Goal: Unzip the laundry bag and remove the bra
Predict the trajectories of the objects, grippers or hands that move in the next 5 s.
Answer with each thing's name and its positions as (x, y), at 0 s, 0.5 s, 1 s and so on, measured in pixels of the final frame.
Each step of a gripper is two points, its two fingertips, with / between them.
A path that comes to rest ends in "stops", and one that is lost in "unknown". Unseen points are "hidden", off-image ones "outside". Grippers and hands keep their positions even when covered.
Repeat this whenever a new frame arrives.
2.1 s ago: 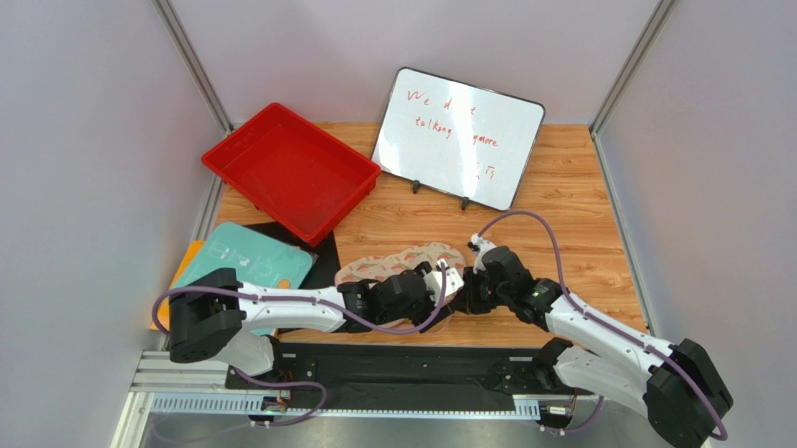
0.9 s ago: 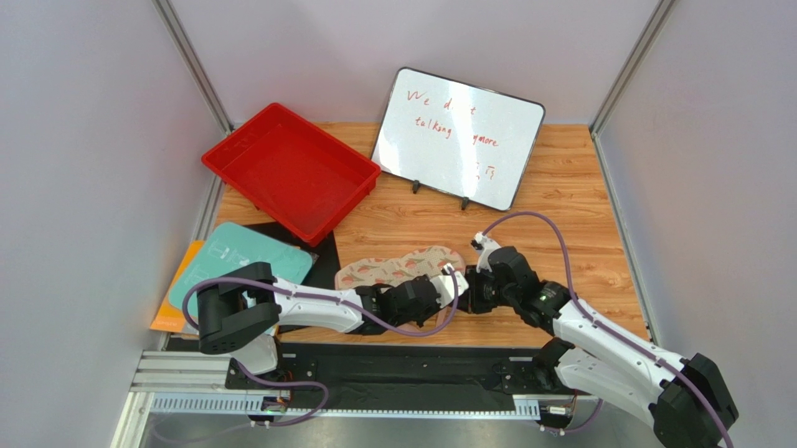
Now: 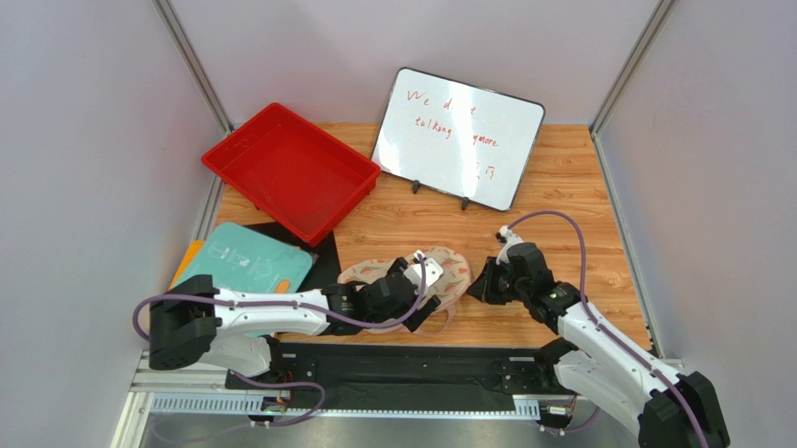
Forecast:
pink floral laundry bag: (406, 281) (415, 280) (419, 275) (423, 266) (422, 265) (423, 266) (422, 265) (416, 265) stops
robot's left gripper: (408, 284)/(429, 308) (374, 300)/(402, 315) (369, 286)/(397, 295) (394, 239)/(420, 257) (447, 282)/(460, 311) (454, 297)/(460, 309) (456, 301)/(456, 301) (443, 302)/(443, 302) (433, 293)/(446, 323) (450, 291)/(461, 321) (451, 305)/(452, 307)
robot's right gripper: (469, 290)/(469, 290) (476, 285)/(476, 285) (477, 293)/(477, 293) (473, 303)/(473, 303) (471, 305)/(471, 305) (470, 306)/(470, 306) (471, 306)/(471, 306) (473, 302)/(473, 302) (467, 306)/(467, 306) stops

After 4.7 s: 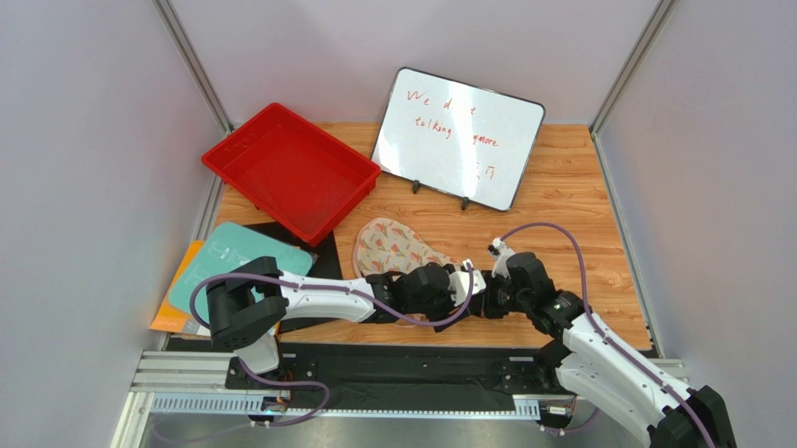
robot's left gripper: (450, 293)/(460, 318) (452, 305)/(452, 305) (442, 305)/(442, 305) (429, 291)/(443, 321) (442, 296)/(449, 312) (444, 305)/(444, 305) (434, 306)/(434, 306) (420, 297)/(433, 321) (434, 299)/(443, 316) (436, 307)/(436, 307) (432, 307)/(432, 307)
robot's right gripper: (461, 308)/(461, 308) (462, 307)/(462, 307) (465, 303)/(465, 303) (459, 307)/(459, 307) (452, 309)/(452, 309) (454, 308)/(454, 308) (457, 305)/(457, 305) (455, 307)/(455, 307) (444, 313)/(444, 313) (446, 310)/(446, 310) (451, 306)/(451, 306)

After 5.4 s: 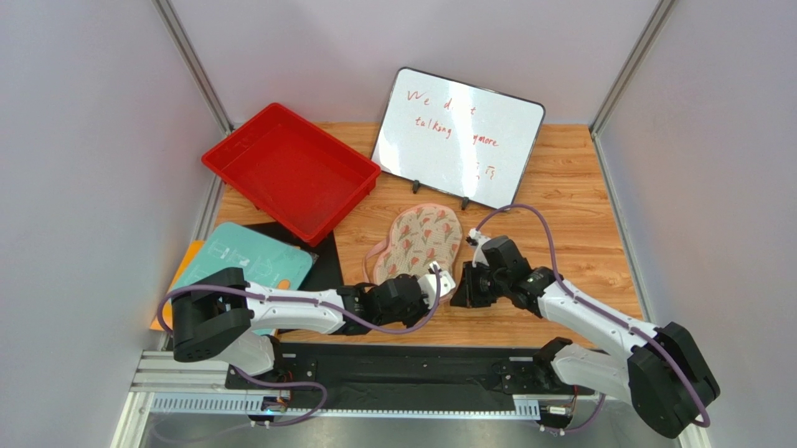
pink floral laundry bag: (412, 259) (408, 261) (408, 266) (411, 268) (413, 268) (410, 269) (409, 269) (407, 269) (407, 269) (417, 268) (439, 270)
robot's left gripper: (430, 306)/(430, 306) (428, 306)/(428, 306) (442, 299)/(453, 316) (425, 283)/(446, 312) (332, 242)/(364, 246) (307, 261)/(340, 260) (312, 268)/(344, 267) (315, 269)/(346, 269) (322, 272)/(353, 273) stops
robot's right gripper: (453, 302)/(453, 302) (451, 299)/(451, 299) (459, 288)/(488, 288) (470, 280)/(500, 281) (420, 301)/(442, 285) (384, 310)/(401, 293) (382, 312)/(394, 300) (384, 299)/(384, 299) (406, 262)/(406, 262) (469, 267)/(469, 267) (501, 284)/(502, 284)

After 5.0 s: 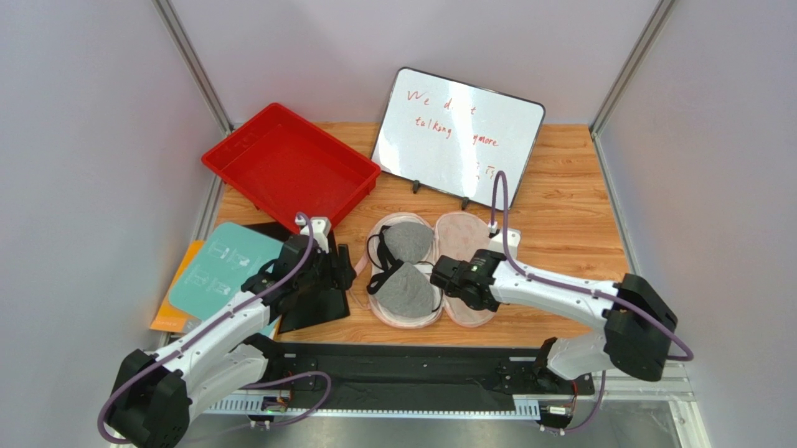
grey bra with black straps: (405, 270) (405, 270) (405, 270) (405, 270) (405, 270) (408, 269) (402, 266) (392, 249) (351, 190) (310, 152) (301, 176)
robot's left gripper: (324, 271)/(354, 273) (324, 271)/(354, 274) (336, 262)/(365, 267) (385, 248)/(410, 260) (396, 260)/(412, 269) (405, 265)/(405, 265) (404, 254)/(404, 254) (396, 230)/(396, 230) (355, 175)/(355, 175) (293, 116)/(293, 116) (286, 146)/(301, 144)
robot's right gripper: (501, 284)/(502, 284) (489, 274)/(523, 286) (492, 258)/(531, 268) (482, 259)/(519, 266) (481, 260)/(518, 266) (483, 261)/(520, 267) stops

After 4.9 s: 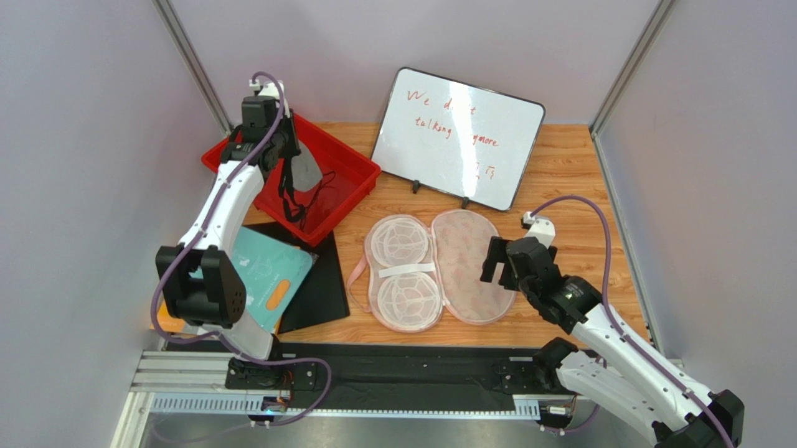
pink floral laundry bag: (440, 270) (440, 270) (440, 270) (440, 270) (440, 270) (440, 270) (436, 268) (428, 264) (435, 260) (428, 263) (424, 265)
grey bra with black straps: (303, 174) (290, 190) stops
robot's left gripper: (288, 144)/(298, 143) (279, 161)/(312, 157) (310, 199)/(343, 200) (325, 229)/(357, 233) (326, 228)/(358, 232) (333, 242)/(364, 247) (356, 260)/(384, 265) (363, 270)/(391, 274) (392, 266)/(419, 271) (375, 244)/(404, 251) (337, 243)/(368, 245)
robot's right gripper: (486, 265)/(522, 271) (482, 266)/(518, 271) (494, 269)/(528, 283) (501, 283)/(527, 299) (511, 286)/(523, 293) (515, 289)/(515, 289) (511, 267)/(511, 267) (486, 254)/(486, 254) (475, 255)/(475, 255) (442, 271)/(442, 271) (424, 285)/(434, 280)

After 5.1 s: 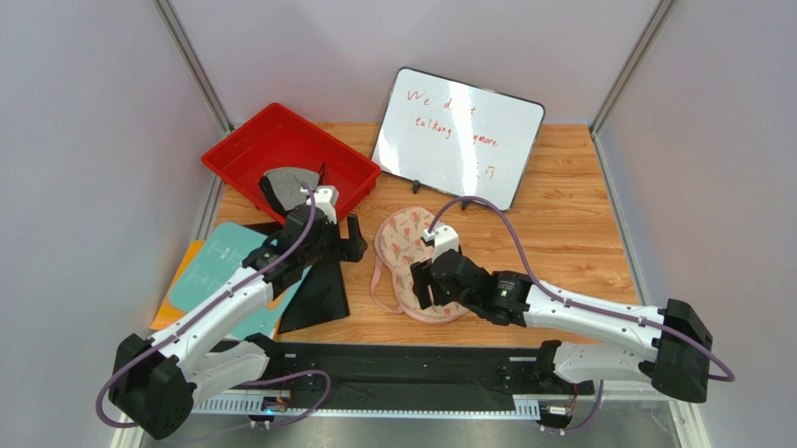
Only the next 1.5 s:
robot's left gripper: (334, 243)/(365, 244) (314, 238)/(346, 237) (295, 242)/(328, 238) (287, 246)/(321, 242)
robot's right gripper: (414, 289)/(439, 277) (424, 273)/(459, 263) (500, 232)/(536, 243) (513, 236)/(549, 248)

